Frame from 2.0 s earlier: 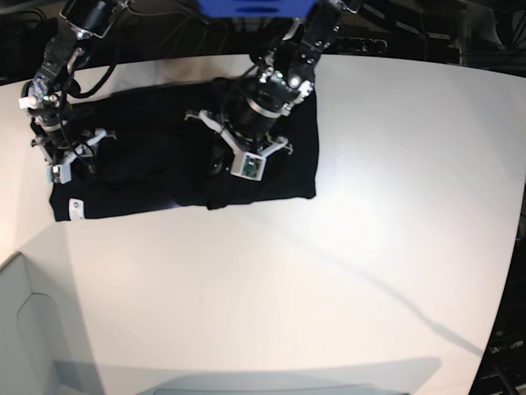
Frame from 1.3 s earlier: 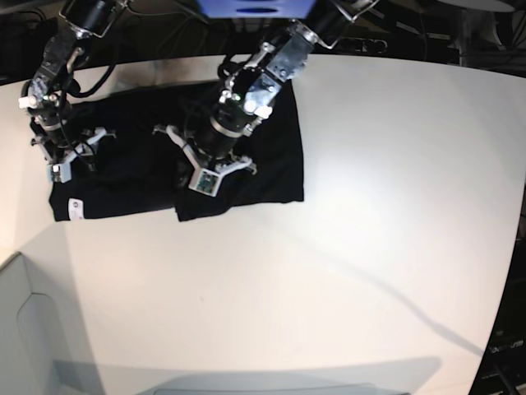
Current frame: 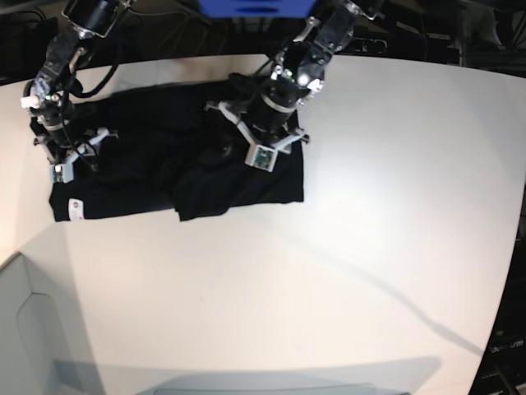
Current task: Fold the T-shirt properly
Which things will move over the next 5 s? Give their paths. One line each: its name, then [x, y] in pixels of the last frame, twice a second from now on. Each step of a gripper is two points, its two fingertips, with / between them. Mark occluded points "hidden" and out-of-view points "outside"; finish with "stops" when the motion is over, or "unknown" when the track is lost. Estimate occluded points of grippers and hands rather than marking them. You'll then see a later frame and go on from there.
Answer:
black T-shirt with sun print: [181, 151] [181, 151] [181, 150] [180, 149] [180, 149] [180, 149] [180, 149] [177, 151] [178, 151] [188, 151] [219, 154]
robot's left gripper: [249, 163]/[225, 155] [245, 161]/[235, 158] [204, 150]/[202, 149] [166, 126]/[165, 124] [165, 118]/[164, 117] [182, 129]/[161, 101] [306, 175]/[276, 162] [307, 169]/[277, 161] stops
robot's right gripper: [104, 168]/[86, 170] [104, 168]/[86, 169] [103, 169]/[86, 170] [103, 169]/[86, 170] [103, 169]/[86, 170] [89, 182]/[66, 183] [83, 180]/[60, 179] [77, 174]/[56, 171] [84, 169]/[78, 169] [85, 185]/[80, 185] [220, 189]/[215, 192]

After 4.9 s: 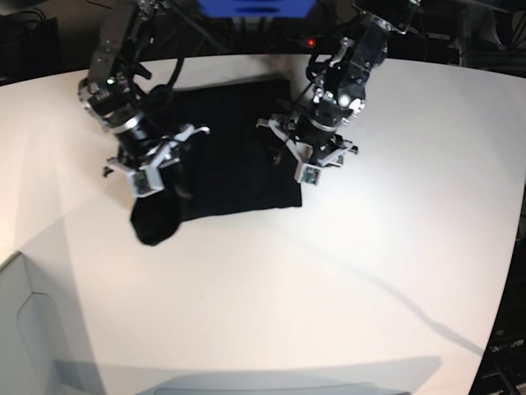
black T-shirt with sun print: [217, 153] [229, 156] [240, 161] [239, 162] [241, 162] [242, 162] [242, 162] [242, 160] [238, 160] stops
robot's left gripper: [308, 169]/[279, 161] [307, 171]/[277, 163] [337, 158]/[308, 154] [338, 160]/[308, 156] [350, 165]/[320, 161] [460, 152]/[433, 161] [463, 153]/[436, 163] [463, 152]/[436, 161] [430, 156]/[406, 169] [421, 155]/[399, 169] [419, 146]/[398, 159]
robot's right gripper: [178, 197]/[172, 199] [250, 176]/[245, 179] [269, 185]/[264, 188] [288, 167]/[284, 171] [285, 157]/[265, 176] [231, 161]/[206, 176] [270, 111]/[248, 130] [278, 119]/[259, 145] [189, 175]/[164, 185] [184, 205]/[157, 215] [238, 224]/[215, 234]

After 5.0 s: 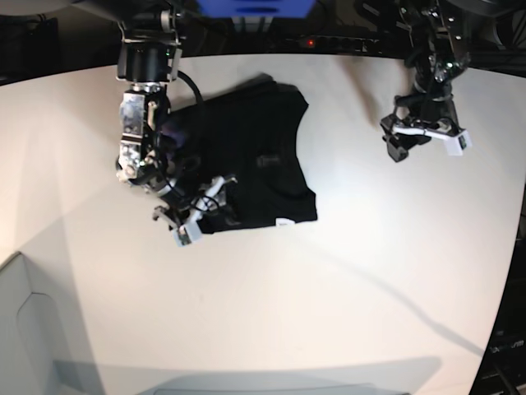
black T-shirt with sun print: [234, 160] [234, 160] [236, 162] [235, 165] [222, 175] [179, 174] [165, 168] [164, 166] [167, 165] [167, 158] [167, 158]
robot's left gripper: [419, 146]/[398, 159] [396, 145]/[372, 157] [317, 160]/[287, 168] [283, 160]/[273, 162] [261, 185]/[255, 184] [197, 208]/[193, 202] [170, 226]/[171, 200] [200, 267]/[185, 236] [289, 204]/[259, 195] [281, 215]/[251, 206] [237, 232]/[209, 230]
robot's right gripper: [238, 221]/[216, 232] [212, 242]/[186, 251] [194, 215]/[169, 225] [188, 214]/[162, 225] [153, 205]/[127, 212] [101, 195]/[76, 196] [73, 181]/[49, 177] [73, 182]/[49, 179] [91, 181]/[67, 179] [101, 148]/[78, 146] [90, 154]/[67, 151]

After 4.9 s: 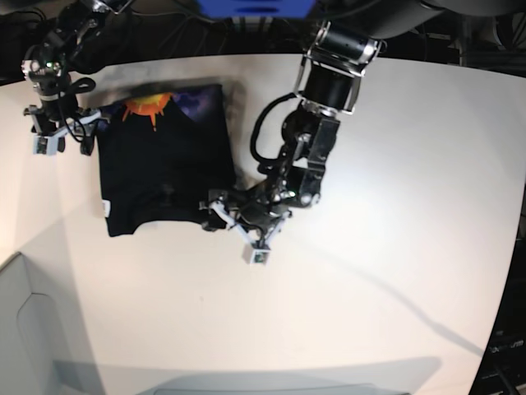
robot's left gripper: [243, 233]/[214, 230] [236, 229]/[216, 228] [219, 227]/[217, 227] [220, 236]/[217, 236] [234, 205]/[232, 205] [237, 210]/[235, 210] [244, 211]/[242, 211] [248, 211]/[240, 211] [323, 242]/[294, 247] [467, 170]/[451, 188] [480, 123]/[462, 138]
robot's right gripper: [90, 155]/[67, 152] [91, 154]/[67, 152] [92, 152]/[69, 149] [92, 152]/[69, 149] [100, 154]/[77, 152] [166, 149]/[138, 156] [190, 116]/[165, 124] [188, 117]/[163, 126] [151, 160]/[123, 167] [110, 151]/[86, 151] [80, 149]/[55, 146]

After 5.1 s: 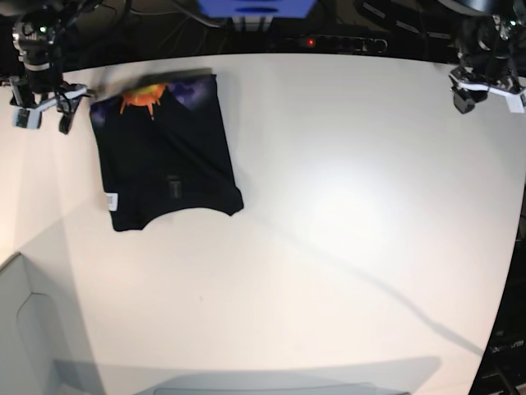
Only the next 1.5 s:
robot's left gripper: [475, 106]/[462, 115] [449, 10]/[449, 10] [382, 23]/[382, 23] [369, 28]/[369, 28]
robot's right gripper: [70, 135]/[45, 131] [83, 13]/[82, 12] [165, 16]/[164, 16] [149, 16]/[148, 16]

